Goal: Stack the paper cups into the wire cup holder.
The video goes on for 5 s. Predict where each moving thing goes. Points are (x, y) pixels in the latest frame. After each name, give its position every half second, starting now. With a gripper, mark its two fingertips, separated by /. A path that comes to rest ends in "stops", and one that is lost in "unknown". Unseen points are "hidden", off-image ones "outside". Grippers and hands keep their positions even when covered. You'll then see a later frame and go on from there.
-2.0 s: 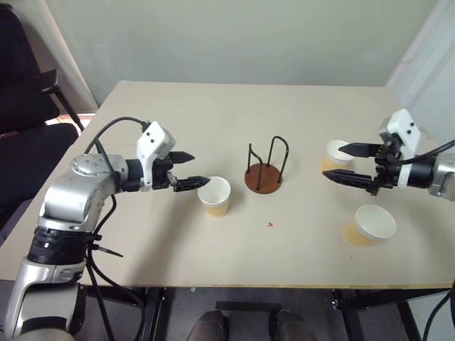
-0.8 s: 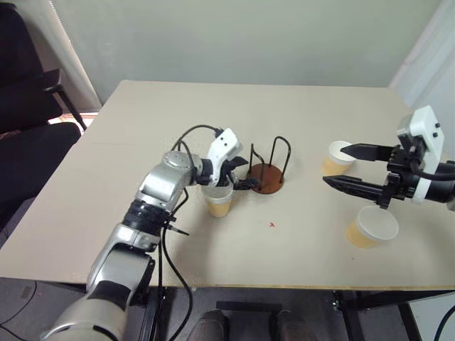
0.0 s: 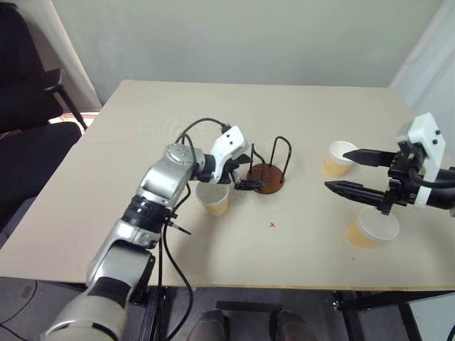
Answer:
wire cup holder with wooden base: (267, 168) (267, 168) (268, 168) (272, 168) (284, 193) (289, 204) (291, 208) stops
yellow and white paper cup: (340, 158) (340, 158) (340, 158) (340, 158) (340, 158) (340, 158) (340, 158) (340, 158) (340, 158) (340, 158) (338, 143)
left gripper: (265, 185)/(253, 160) (267, 182)/(257, 163) (271, 174)/(268, 168) (274, 172)/(272, 168) (282, 197)/(280, 193) (288, 208)/(287, 205) (281, 215)/(278, 200) (265, 203)/(263, 181) (249, 179)/(245, 156) (251, 177)/(246, 153) (245, 184)/(241, 161)
right gripper: (324, 183)/(342, 155) (326, 183)/(344, 155) (328, 189)/(346, 160) (328, 191)/(346, 162) (355, 208)/(370, 171) (349, 211)/(360, 171) (340, 198)/(349, 158) (329, 166)/(340, 134) (334, 174)/(341, 146) (335, 172)/(338, 163) (336, 154)/(347, 141)

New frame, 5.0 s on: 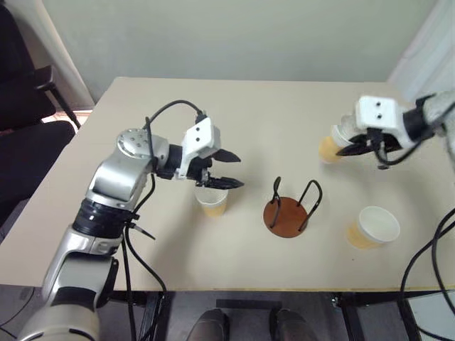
yellow and white paper cup: (338, 143) (315, 166) (299, 177) (296, 185) (290, 195) (288, 200) stops
yellow and white paper cup: (213, 195) (213, 195) (213, 195) (213, 195) (213, 195) (214, 193) (228, 182) (281, 151) (298, 176) (296, 192) (296, 195)
left gripper: (245, 184)/(241, 161) (241, 185)/(239, 161) (239, 186)/(237, 162) (228, 197)/(229, 173) (215, 211)/(220, 188) (213, 210)/(218, 192) (228, 193)/(226, 186) (278, 165)/(276, 155) (293, 188)/(294, 179) (298, 200)/(314, 180) (278, 184)/(293, 153)
right gripper: (336, 154)/(347, 141) (318, 186)/(326, 171) (304, 196)/(309, 183) (302, 186)/(305, 166) (298, 173)/(300, 147) (305, 185)/(306, 156) (325, 209)/(323, 179) (346, 225)/(347, 195) (353, 233)/(355, 202) (351, 236)/(354, 205) (361, 247)/(369, 212)

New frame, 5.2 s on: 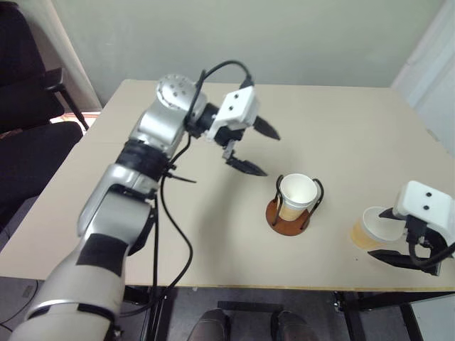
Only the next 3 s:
yellow and white paper cup: (376, 227) (376, 227) (376, 225) (357, 196) (319, 163) (303, 181) (295, 191)
left gripper: (268, 175)/(280, 139) (253, 185)/(264, 151) (251, 189)/(262, 155) (247, 192)/(259, 158) (242, 195)/(254, 161) (240, 197)/(250, 163) (240, 198)/(250, 163)
right gripper: (367, 252)/(378, 215) (369, 246)/(374, 223) (369, 237)/(371, 227) (353, 212)/(359, 202) (321, 181)/(326, 170) (306, 195)/(304, 181) (292, 203)/(286, 176)

